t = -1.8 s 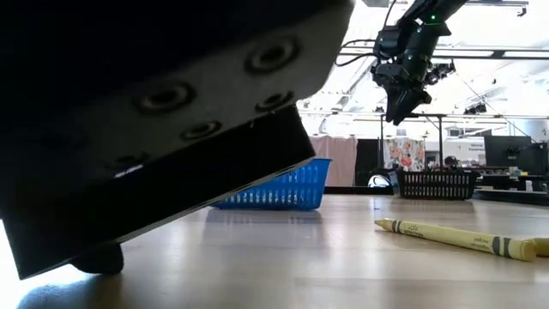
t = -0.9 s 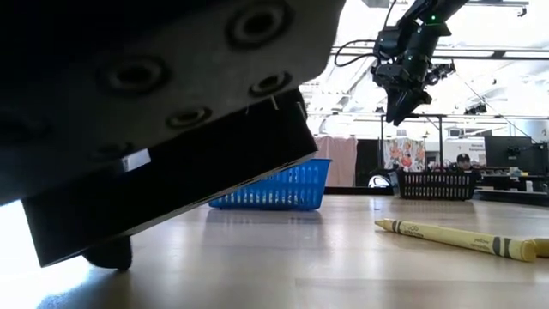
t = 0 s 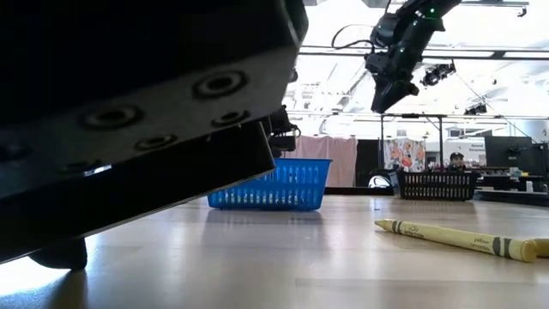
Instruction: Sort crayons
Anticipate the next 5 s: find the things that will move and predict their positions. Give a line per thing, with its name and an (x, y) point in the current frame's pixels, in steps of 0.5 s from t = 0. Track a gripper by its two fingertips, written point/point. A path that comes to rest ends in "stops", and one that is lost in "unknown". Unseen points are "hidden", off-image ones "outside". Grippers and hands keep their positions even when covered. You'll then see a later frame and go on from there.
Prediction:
red crayon: hidden hidden hidden hidden hidden hidden (332, 165) (342, 136) (328, 92) (276, 52) (196, 30)
robot's left gripper: (278, 195)/(279, 195) (278, 195)/(279, 195) (278, 195)/(279, 195) (279, 195)/(280, 195) (278, 194)/(280, 194) (279, 194)/(281, 193) (280, 160)/(283, 159) (253, 141)/(256, 140) (229, 81)/(231, 80) (188, 55)/(191, 53) (154, 56)/(155, 53)
robot's right gripper: (373, 112)/(379, 115) (343, 156)/(346, 157) (312, 183)/(312, 182) (305, 196)/(306, 194) (302, 200)/(302, 199) (308, 201)/(308, 201) (326, 182)/(326, 182) (342, 127)/(342, 127) (342, 100)/(342, 100) (284, 46)/(284, 47) (178, 15)/(178, 16)

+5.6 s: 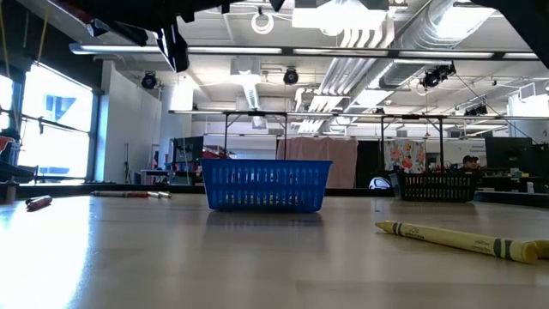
red crayon: (86, 17) (141, 37) (209, 60) (326, 97) (392, 140) hidden hidden hidden hidden hidden hidden
robot's left gripper: (146, 45)/(147, 42) (140, 46)/(141, 42) (116, 52)/(116, 49) (134, 47)/(137, 45) (134, 43)/(139, 41) (135, 40)/(139, 38) (135, 40)/(139, 38) (133, 48)/(136, 46) (128, 49)/(129, 47) (131, 46)/(132, 43) (137, 41)/(137, 38)
robot's right gripper: outside (123, 36)/(123, 37) (213, 65)/(213, 65) (331, 95)/(331, 95) (401, 148)/(401, 148) (424, 158)/(424, 158) (413, 155)/(422, 158) (479, 105)/(480, 118) (467, 92)/(464, 116) (440, 199)/(448, 204) (415, 202)/(429, 207)

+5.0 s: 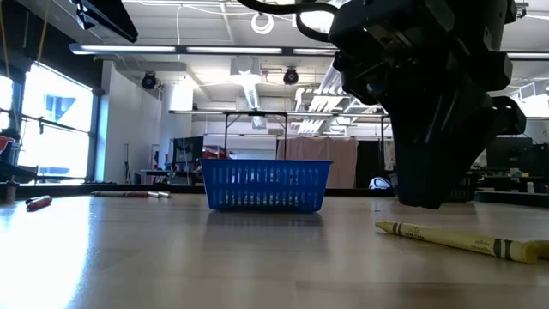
yellow crayon: (457, 239) (459, 239) (420, 227) (380, 215) hidden hidden hidden hidden hidden hidden hidden
robot's left gripper: (137, 41)/(137, 38) (136, 41)/(137, 37) (136, 41)/(137, 37) (136, 41)/(137, 37) (136, 41)/(136, 37) (136, 41)/(136, 38) (136, 41)/(136, 38) (136, 42)/(136, 39) (136, 42)/(136, 39) (135, 39)/(135, 37) (111, 30)/(110, 27)
robot's right gripper: (415, 202)/(429, 207) (420, 250)/(435, 251) (427, 253)/(429, 253) (284, 148)/(285, 148) (250, 127)/(251, 127) (276, 153)/(281, 153) (281, 131)/(291, 131) (278, 137)/(290, 139) (270, 180)/(281, 182) stops

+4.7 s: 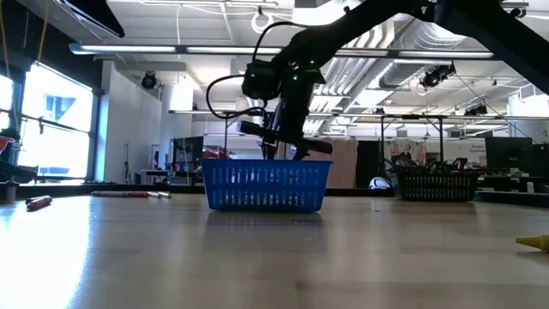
robot's left gripper: (125, 36)/(124, 34) (106, 26)/(104, 23) (102, 23)/(101, 20) (102, 22)/(100, 20) stops
robot's right gripper: (268, 180)/(280, 183) (266, 180)/(277, 183) (252, 202)/(261, 205) (249, 179)/(258, 182) (264, 187)/(274, 188) (268, 200)/(274, 200) (260, 152)/(261, 152) (274, 117)/(275, 118) (266, 165)/(266, 165) (275, 159)/(283, 159) (365, 103)/(372, 108)

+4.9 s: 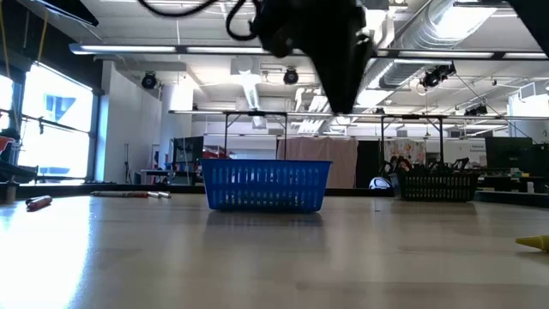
yellow crayon: (539, 243) (539, 243) (539, 243) (539, 243) (539, 243) (539, 243) (539, 243) (532, 233) (469, 183) (268, 114) hidden
robot's left gripper: (100, 26)/(98, 23) (101, 25)/(99, 23) (103, 23)/(102, 19) (109, 13)/(109, 8) outside (135, 8)/(135, 3) (135, 9)/(135, 4) (135, 10)/(135, 4) (135, 10)/(135, 5) (133, 11)/(133, 7) (122, 22)/(121, 18)
robot's right gripper: (342, 110)/(350, 113) (471, 72)/(475, 79) (535, 148)/(524, 146) outside outside outside outside outside (456, 154)/(456, 154) (260, 108)/(261, 109) (243, 137)/(248, 139)

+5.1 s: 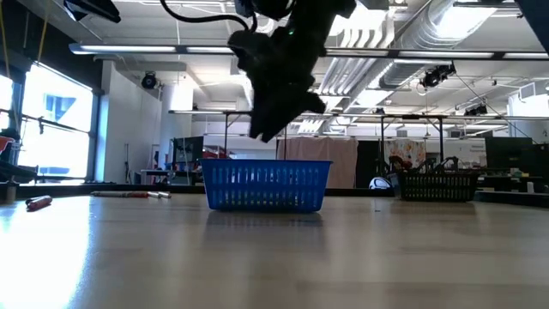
yellow crayon: hidden hidden hidden hidden hidden hidden hidden hidden hidden (363, 114) (282, 126)
robot's left gripper: (122, 22)/(121, 18) (122, 22)/(121, 18) (121, 23)/(121, 18) (121, 24)/(122, 18) (127, 34)/(129, 29) (131, 40)/(132, 35) stops
robot's right gripper: (254, 136)/(262, 140) (445, 91)/(443, 97) outside outside outside outside outside outside outside (297, 83)/(297, 84) (272, 117)/(274, 119)

